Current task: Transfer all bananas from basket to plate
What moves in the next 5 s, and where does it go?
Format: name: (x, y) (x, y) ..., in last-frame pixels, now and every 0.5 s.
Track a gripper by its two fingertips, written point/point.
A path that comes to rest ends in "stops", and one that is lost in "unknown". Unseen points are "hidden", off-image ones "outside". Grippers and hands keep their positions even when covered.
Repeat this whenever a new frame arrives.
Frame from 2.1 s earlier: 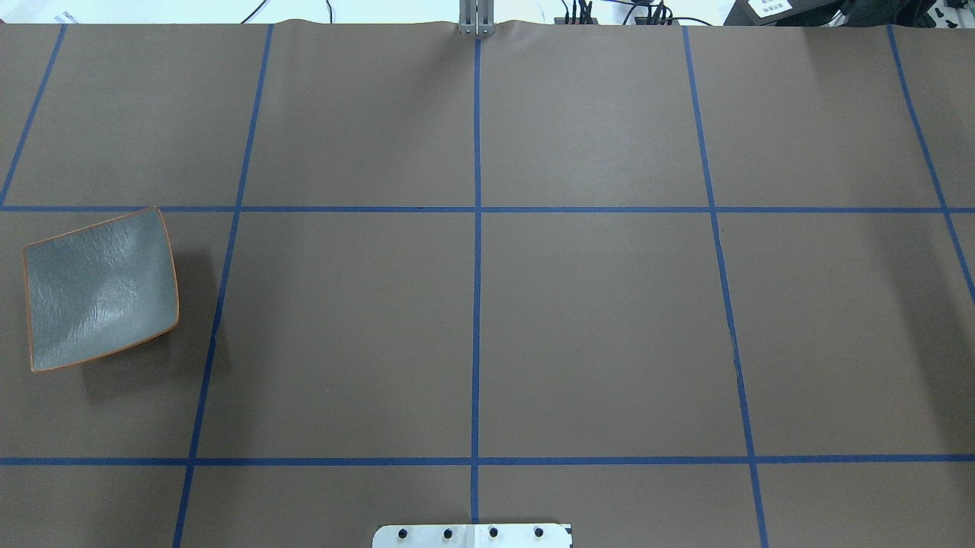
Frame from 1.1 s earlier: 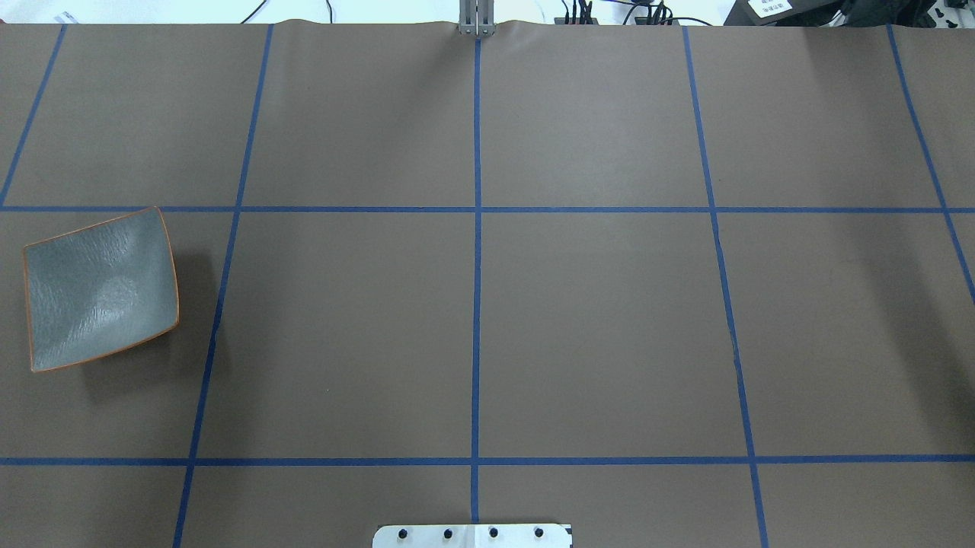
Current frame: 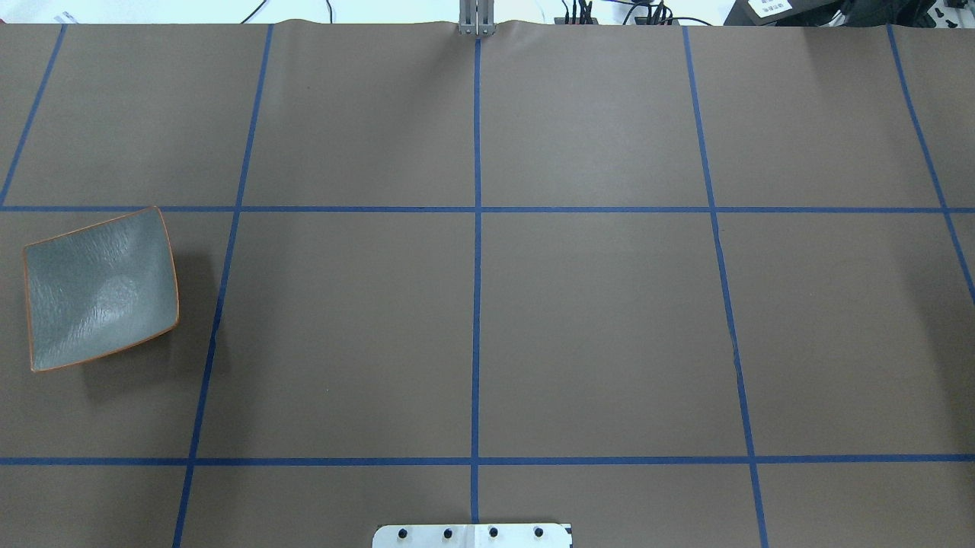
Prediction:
small greenish-yellow banana: hidden hidden hidden hidden hidden hidden (883, 151) (718, 169) (577, 197) (471, 218) (415, 225)
robot's left gripper: outside outside outside outside outside outside outside outside outside (9, 138)/(50, 127) (102, 124)/(141, 81)
robot's right gripper: outside outside outside outside outside outside (882, 147)/(899, 131) (694, 164)/(713, 153) (539, 189)/(562, 183) (453, 207)/(479, 202) (385, 235)/(414, 231)

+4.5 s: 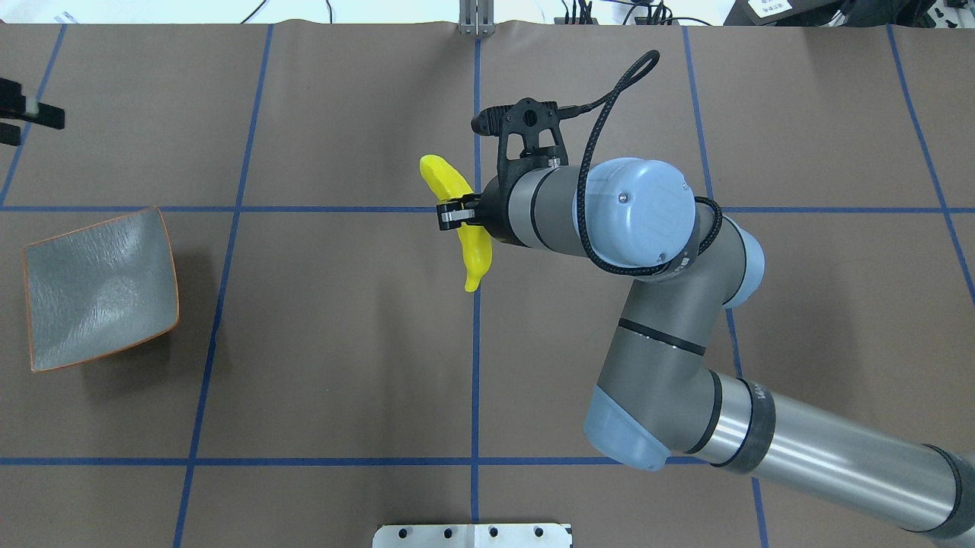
small greenish-yellow banana: (463, 219) (411, 225) (360, 231) (337, 221) (324, 205) (321, 201) (320, 203) (295, 216) (177, 263) (98, 282) (103, 279)
robot's left gripper: (19, 137)/(60, 122) (107, 123)/(146, 78) (191, 124)/(226, 61) (268, 163)/(304, 101) (289, 183)/(324, 121) (304, 186)/(333, 135) (318, 176)/(332, 151) (290, 184)/(304, 161) (173, 227)/(189, 209) (89, 251)/(108, 238) (77, 252)/(98, 242)
robot's right gripper: (448, 209)/(474, 204) (381, 236)/(409, 232) (338, 234)/(369, 231) (319, 220)/(351, 217) (311, 202)/(344, 201) (306, 192)/(340, 191) (299, 188)/(344, 188) (323, 177)/(399, 177) (473, 155)/(534, 154) (619, 164)/(673, 148) (749, 180)/(798, 156)

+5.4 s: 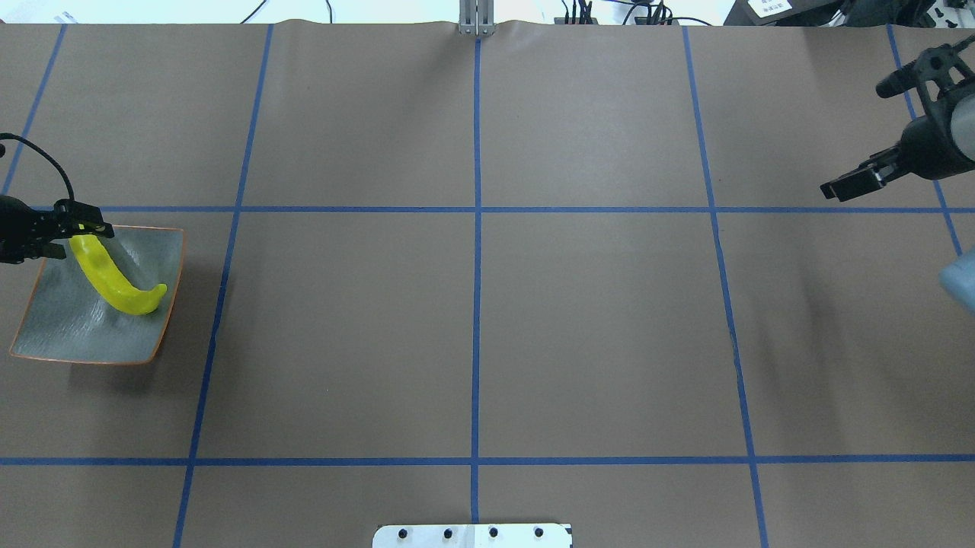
robot's left gripper: (68, 251)/(108, 234) (64, 240)/(114, 220) (65, 229)/(114, 211) (64, 225)/(113, 207) (64, 222)/(113, 204) (64, 220)/(113, 203) (65, 218)/(114, 201) (63, 214)/(112, 197) (62, 215)/(112, 198) (65, 214)/(114, 197) (79, 193)/(127, 176)
robot's right gripper: (824, 191)/(871, 163) (933, 217)/outside outside outside outside outside outside outside outside outside outside

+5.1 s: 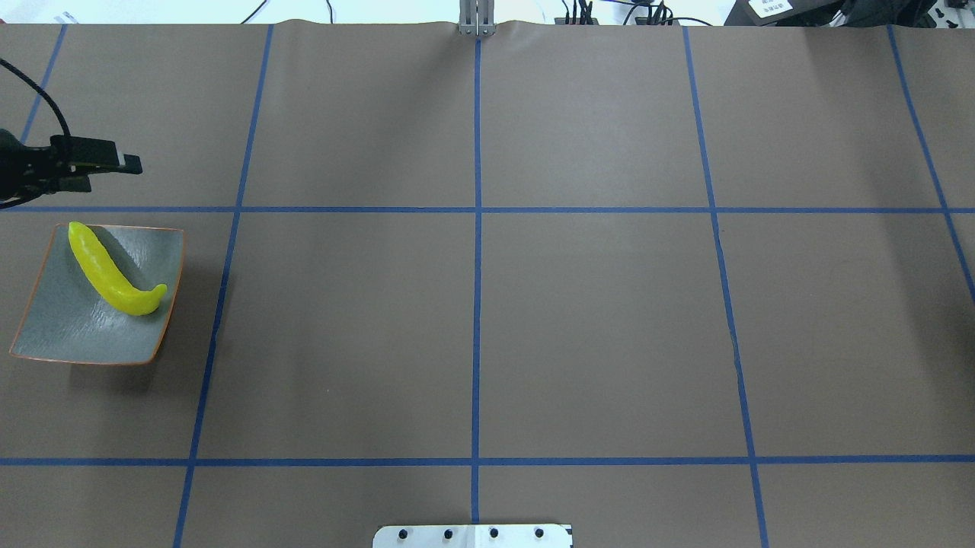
large yellow banana: hidden (823, 32) (673, 49) (516, 80) (419, 119) (377, 143) (355, 161) (350, 173) (350, 181) (331, 195) (259, 217)
robot's left gripper: (91, 183)/(139, 166) (181, 142)/(221, 108) (235, 129)/(267, 74) (276, 126)/(304, 59) (305, 131)/(330, 58) (329, 139)/(356, 67) (333, 142)/(360, 70) (344, 137)/(366, 77) (352, 133)/(366, 102) (342, 140)/(355, 111) (263, 176)/(278, 155)
robot's right gripper: outside (837, 42)/(859, 35) (663, 70)/(684, 65) (504, 93)/(529, 90) (398, 139)/(426, 137) (358, 164)/(387, 160) (343, 181)/(372, 176) (332, 197)/(361, 191) (340, 200)/(370, 194) (380, 181)/(444, 170) (535, 122)/(592, 116)

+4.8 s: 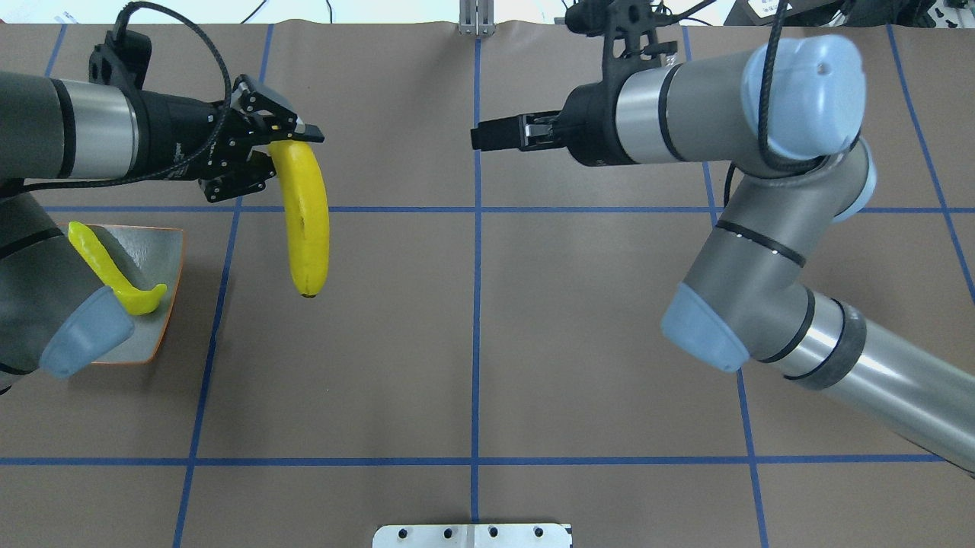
large yellow banana: (303, 209) (180, 232) (92, 249) (91, 254) (90, 258) (88, 267) (85, 295) stops
robot's left gripper: (300, 164)/(313, 138) (188, 195)/(207, 182) (86, 219)/(110, 221) (62, 225)/(86, 237) (115, 237)/(135, 252) (126, 241)/(144, 259) (117, 238)/(144, 267) (121, 238)/(155, 278) (128, 235)/(164, 272) stops
robot's right gripper: (480, 139)/(539, 134) (637, 117)/(691, 103) (796, 145)/(843, 119) (934, 184)/(973, 149) outside outside outside outside outside outside outside

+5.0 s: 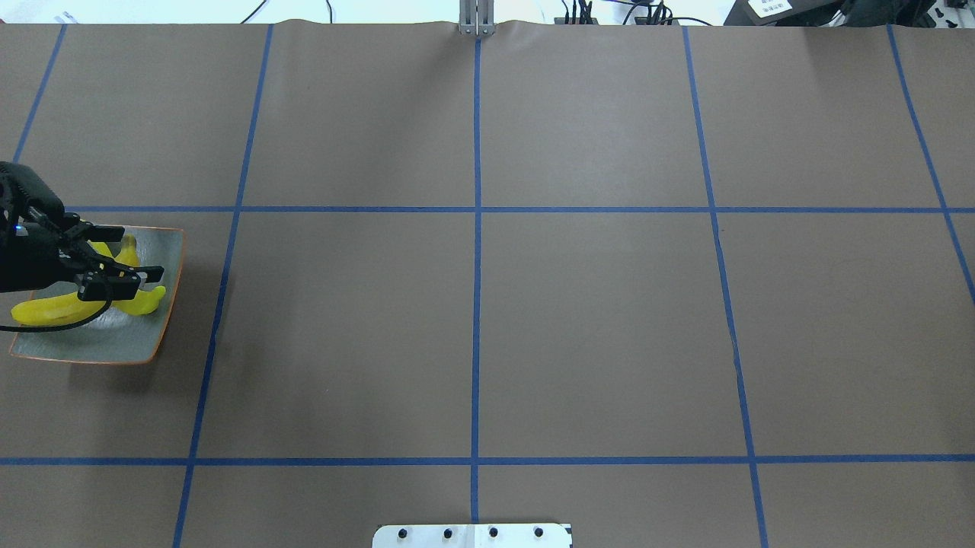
dark-tipped yellow banana: hidden hidden hidden hidden hidden hidden hidden (967, 65) (865, 41) (724, 30) (610, 48)
robot's left gripper: (125, 235)/(161, 272) (128, 232)/(164, 269) (130, 230)/(166, 267) (134, 227)/(170, 265) (134, 227)/(171, 264) (134, 229)/(171, 264) (146, 223)/(184, 252) (179, 208)/(218, 224) (261, 171)/(296, 155) (341, 121)/(372, 80) (389, 116)/(422, 72)
robot's right gripper: outside outside outside outside outside outside outside outside outside/(891, 3) outside outside/(593, 6)

